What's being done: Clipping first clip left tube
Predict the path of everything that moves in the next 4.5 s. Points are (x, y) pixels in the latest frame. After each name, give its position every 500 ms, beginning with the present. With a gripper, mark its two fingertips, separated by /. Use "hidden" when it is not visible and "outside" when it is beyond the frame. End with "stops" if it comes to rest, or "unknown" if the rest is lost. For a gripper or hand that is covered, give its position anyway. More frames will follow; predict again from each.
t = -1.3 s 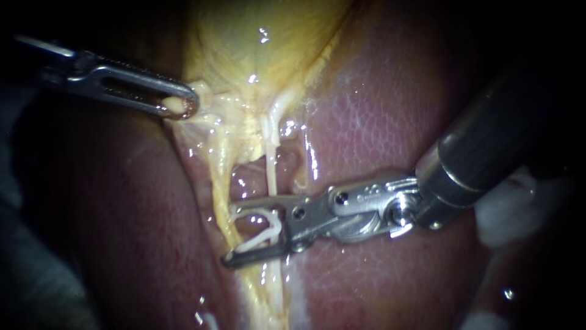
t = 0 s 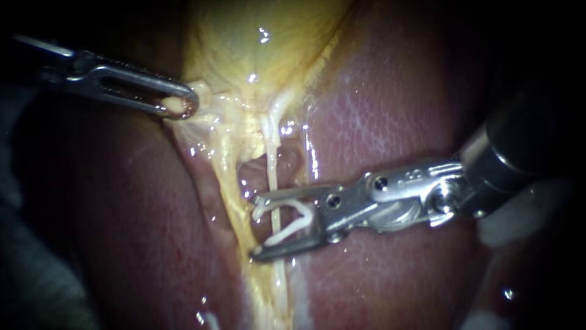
white surgical clip: (282, 220) (316, 215) (311, 217) (296, 226) (288, 224) (274, 221) (249, 225) (241, 244) (237, 266) (231, 266)
yellow tube (cystic duct): (241, 226) (241, 226) (241, 226) (241, 226) (241, 226) (241, 226) (241, 224) (238, 229) (235, 236) (232, 238)
right gripper: (255, 199)/(252, 257) (282, 193)/(282, 251) (277, 194)/(277, 252) (265, 209)/(264, 260) (258, 207)/(257, 255) (246, 204)/(243, 253) (222, 206)/(220, 254) (212, 225)/(212, 275) (205, 248)/(207, 300) (197, 261)/(197, 288)

